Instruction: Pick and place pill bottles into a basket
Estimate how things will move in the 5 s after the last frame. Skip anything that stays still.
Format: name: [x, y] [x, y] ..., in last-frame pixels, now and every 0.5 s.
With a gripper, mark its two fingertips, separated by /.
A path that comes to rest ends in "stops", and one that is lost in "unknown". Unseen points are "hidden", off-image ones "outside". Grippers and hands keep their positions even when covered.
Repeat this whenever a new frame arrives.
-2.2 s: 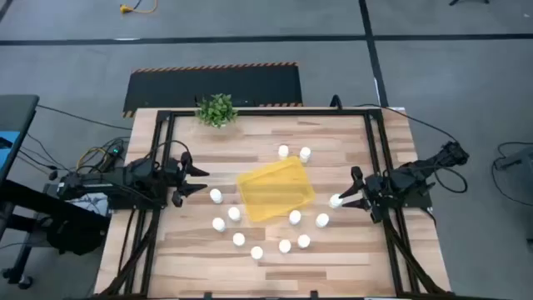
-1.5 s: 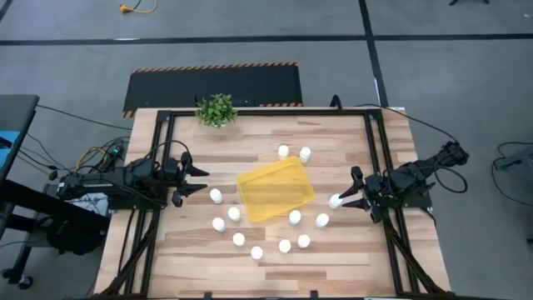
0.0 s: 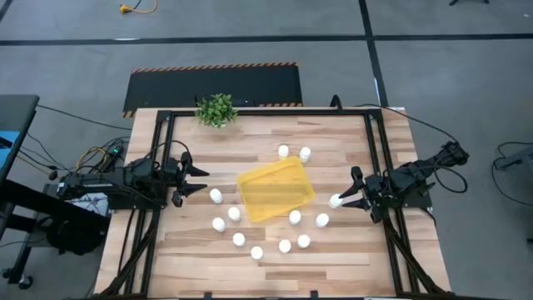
robot's right gripper: [342, 205]/[339, 198] [342, 205]/[339, 198] [341, 204]/[338, 197] [342, 204]/[339, 197] [339, 197]/[337, 190] [331, 164]/[333, 157] [319, 158]/[320, 151] [312, 159]/[311, 147] [311, 158]/[308, 147] stops

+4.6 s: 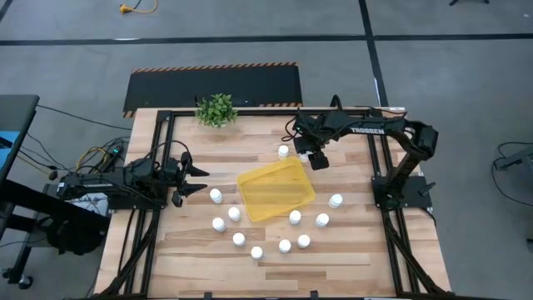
white pill bottle: [305, 154] [305, 154] [305, 156] [305, 152] [306, 148] [304, 143] [290, 159] [286, 169] [285, 177] stops
robot's right gripper: [308, 157]/[305, 147] [308, 160]/[305, 149] [309, 161]/[306, 152] [309, 160]/[307, 152] [312, 156]/[309, 148] [309, 146]/[307, 138] [296, 163]/[293, 154] [293, 173]/[289, 164] [291, 181]/[287, 173] [286, 181]/[282, 173] [286, 182]/[282, 174]

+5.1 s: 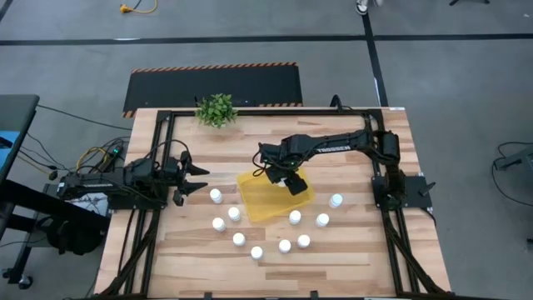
robot's right gripper: [286, 182]/[281, 174] [286, 183]/[281, 174] [289, 184]/[283, 173] [294, 176]/[287, 164] [282, 145]/[280, 131] [283, 150]/[280, 137] [285, 153]/[282, 140] [285, 154]/[282, 142] [284, 154]/[281, 141] [284, 153]/[281, 141] [286, 160]/[283, 148]

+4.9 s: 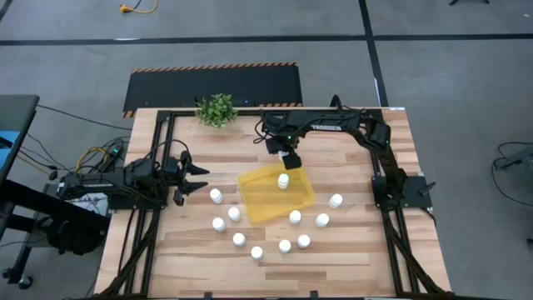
white pill bottle: [283, 155] [283, 152] [281, 143] [272, 144] [266, 171] [261, 185] [259, 190] stops
robot's right gripper: [286, 160]/[283, 148] [285, 158]/[282, 148] [284, 148]/[282, 140] [272, 143]/[269, 135] [267, 174]/[263, 165] [265, 191]/[261, 183] [263, 194]/[258, 187] [262, 195]/[256, 185] [263, 195]/[256, 185] [264, 192]/[256, 179] [276, 169]/[270, 154]

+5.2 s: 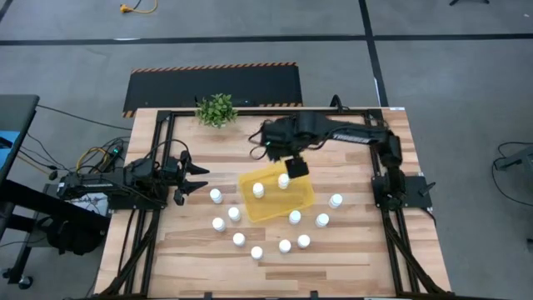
robot's right gripper: [288, 161]/[284, 145] [317, 166]/[315, 150] [334, 185]/[334, 171] [336, 201]/[337, 187] [338, 206]/[338, 191] [339, 207]/[339, 192] [337, 209]/[337, 194] [335, 205]/[335, 191] [333, 202]/[334, 193] [334, 203]/[334, 194] [339, 196]/[339, 188]

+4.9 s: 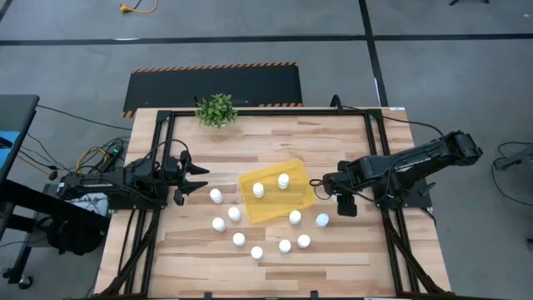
white pill bottle: [336, 196] [322, 187] [308, 177] [297, 170] [293, 170] [290, 169] stops
robot's right gripper: [338, 198]/[338, 190] [333, 181]/[333, 173] [317, 172]/[316, 163] [297, 174]/[295, 166] [293, 174]/[291, 166] [291, 172]/[289, 164] [295, 176]/[293, 168] [291, 177]/[290, 170] [293, 179]/[291, 171] [295, 180]/[292, 169] [293, 175]/[290, 164]

